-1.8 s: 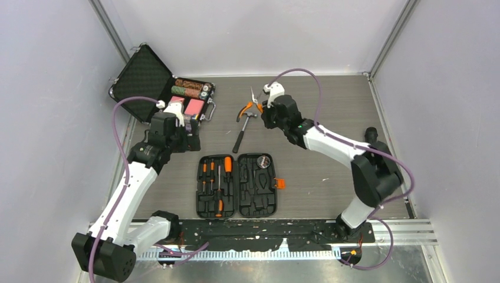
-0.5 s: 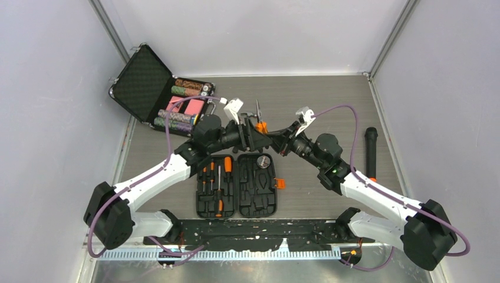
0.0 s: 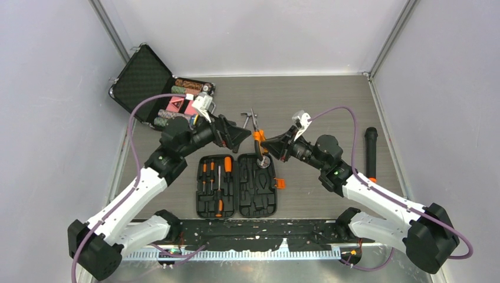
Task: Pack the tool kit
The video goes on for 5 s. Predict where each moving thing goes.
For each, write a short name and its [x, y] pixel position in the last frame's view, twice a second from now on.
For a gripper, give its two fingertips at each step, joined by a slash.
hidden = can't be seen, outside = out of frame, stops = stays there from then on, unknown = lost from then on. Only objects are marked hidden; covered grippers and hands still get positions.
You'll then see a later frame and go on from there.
orange-handled pliers: [259, 138] [254, 145] [251, 152] [251, 156] [251, 156] [249, 156] [245, 156] [242, 162] [254, 176] [261, 186] [263, 189]
robot's left gripper: [237, 125]/[251, 131] [220, 121]/[232, 144] [225, 124]/[229, 152] [239, 134]/[239, 160] [244, 140]/[244, 160] [245, 154]/[244, 159] [239, 157]/[239, 160] [237, 166]/[240, 167] [252, 179]/[255, 179] [253, 185]/[267, 183] [254, 181]/[265, 179]
robot's right gripper: [261, 143]/[263, 141] [260, 149]/[261, 146] [260, 155]/[261, 152] [261, 154]/[262, 151] [259, 153]/[259, 150] [258, 154]/[258, 150] [260, 148]/[265, 136] [282, 153]/[293, 148] [284, 154]/[296, 150] [282, 160]/[293, 155] [280, 168]/[287, 165]

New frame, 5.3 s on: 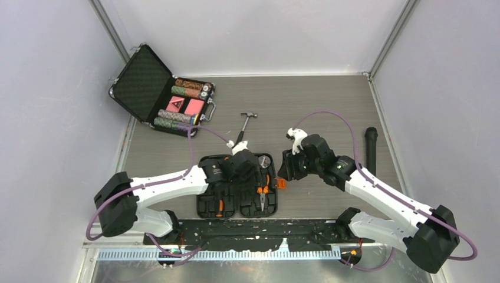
robot's left gripper: [256, 185]/[266, 183] [262, 195]/[271, 193] [265, 190]/[275, 188] [251, 175]/[259, 173] [224, 159]/[232, 156] [210, 183]/[218, 181] [207, 179]/[216, 177] [195, 185]/[205, 182] [199, 189]/[208, 186] stops
robot's right gripper: [279, 174]/[285, 171] [277, 175]/[284, 172] [278, 175]/[283, 172] [271, 179]/[276, 178] [267, 183]/[272, 182] [270, 177]/[271, 177] [261, 169]/[267, 167] [257, 179]/[261, 177] [257, 179]/[260, 178] [258, 181]/[260, 180] [256, 177]/[258, 176]

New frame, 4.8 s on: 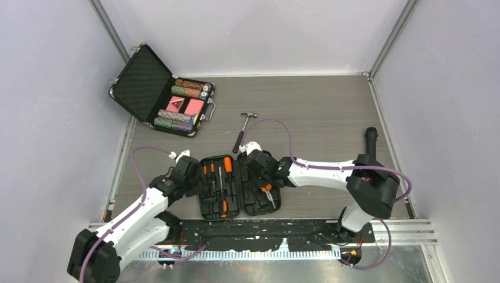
robot's left gripper: [200, 189]/[208, 186] [199, 189]/[208, 186] [200, 190]/[208, 186] [201, 190]/[209, 187] [201, 190]/[209, 187] [201, 190]/[210, 186] [201, 190]/[210, 186] [201, 190]/[210, 186] [200, 187]/[210, 183] [184, 174]/[204, 169] [160, 164]/[186, 161]
robot's right gripper: [256, 180]/[258, 179] [258, 167]/[264, 165] [268, 179]/[272, 178] [269, 185]/[271, 184] [269, 184]/[271, 183] [262, 168]/[265, 167] [260, 175]/[261, 175] [260, 175]/[261, 175] [260, 158]/[264, 157] [250, 140]/[261, 138] [237, 121]/[247, 121]

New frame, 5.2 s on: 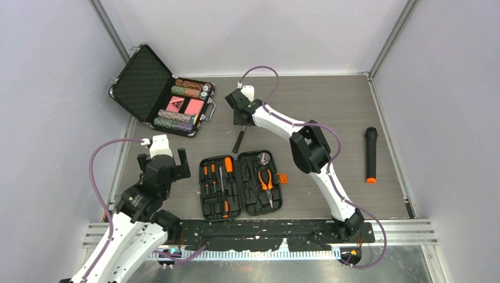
black-handled claw hammer: [244, 132] [266, 129] [294, 135] [308, 145] [305, 150] [293, 150] [275, 154] [265, 165] [262, 164] [247, 157] hidden
robot's left gripper: [159, 165]/[184, 161] [157, 165]/[183, 161] [157, 164]/[183, 160] [158, 164]/[183, 160] [161, 163]/[187, 160] [190, 156]/[212, 155] [217, 147]/[234, 146] [232, 149]/[244, 146] [246, 150]/[246, 150] [235, 145]/[237, 146] [247, 161]/[248, 164]
robot's right gripper: [239, 122]/[247, 122] [257, 124]/[259, 124] [303, 120]/[305, 120] [306, 142]/[311, 143] [304, 143]/[305, 143] [299, 134]/[300, 134] [265, 152]/[266, 151] [257, 161]/[258, 160] [254, 162]/[255, 160] [271, 148]/[286, 134] [291, 152]/[312, 143]

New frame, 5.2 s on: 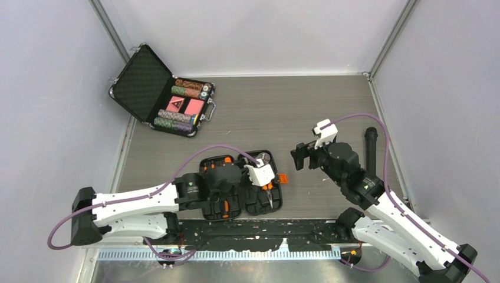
robot's left gripper: [251, 160]/[252, 163] [258, 165]/[259, 167] [258, 177]/[262, 191] [255, 180]/[261, 201] [225, 161]/[244, 171] [199, 172]/[218, 173] [193, 182]/[213, 181] [193, 182]/[214, 182] stops
robot's right gripper: [292, 151]/[313, 143] [292, 151]/[314, 142] [290, 153]/[311, 144] [285, 158]/[304, 149] [264, 172]/[277, 165] [249, 180]/[258, 177] [248, 180]/[255, 178] [252, 179]/[253, 179] [254, 178]/[257, 177] [253, 177]/[259, 173] [261, 199]/[262, 198]

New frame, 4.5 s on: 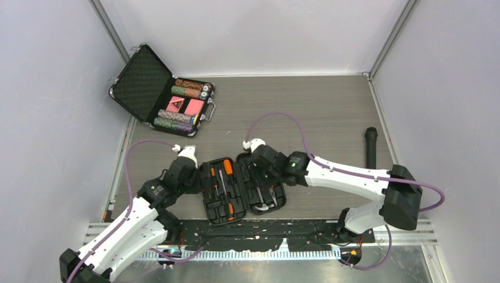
robot's left gripper: [193, 183]/[213, 182] [193, 187]/[212, 186] [194, 191]/[212, 189] [198, 192]/[212, 191] [198, 191]/[212, 189] [198, 191]/[212, 189] [219, 180]/[228, 180] [248, 161]/[251, 161] [256, 169]/[257, 169] stops
robot's right gripper: [257, 184]/[261, 181] [262, 199]/[262, 198] [260, 195]/[260, 195] [261, 198]/[261, 198] [259, 193]/[261, 192] [255, 173]/[257, 172] [257, 176]/[258, 176] [268, 195]/[269, 194] [261, 205]/[261, 204] stops

